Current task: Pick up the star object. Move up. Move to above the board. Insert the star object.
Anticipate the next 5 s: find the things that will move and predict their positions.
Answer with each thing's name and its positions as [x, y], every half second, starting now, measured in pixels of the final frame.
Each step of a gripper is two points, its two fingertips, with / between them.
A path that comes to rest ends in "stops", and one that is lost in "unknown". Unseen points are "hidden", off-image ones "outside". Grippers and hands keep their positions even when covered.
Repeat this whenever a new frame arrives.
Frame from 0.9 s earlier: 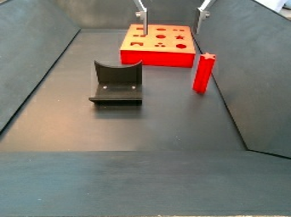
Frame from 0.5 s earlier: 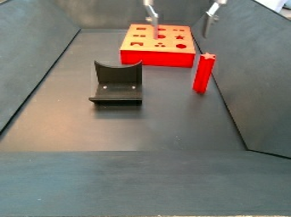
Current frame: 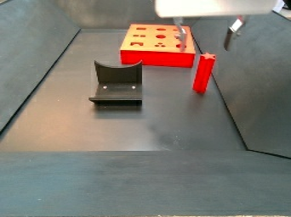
red star peg: [204, 73] [204, 73] [204, 73] [204, 72] [203, 71] [204, 65] [206, 48] [197, 21] [191, 2] hidden hidden
gripper: [184, 49]/[222, 48] [194, 60]/[228, 58] [192, 67]/[223, 64] [200, 65]/[214, 63] [200, 65]/[214, 64] [200, 60]/[214, 59] [203, 40]/[218, 39] [191, 10]/[209, 9] outside outside outside

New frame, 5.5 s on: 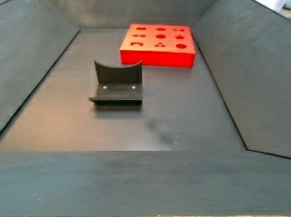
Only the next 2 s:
red star peg: hidden hidden [185, 15] [183, 18] [180, 23]
gripper: outside outside [180, 3]/[192, 3] [181, 10]/[193, 10] [176, 16]/[188, 15]

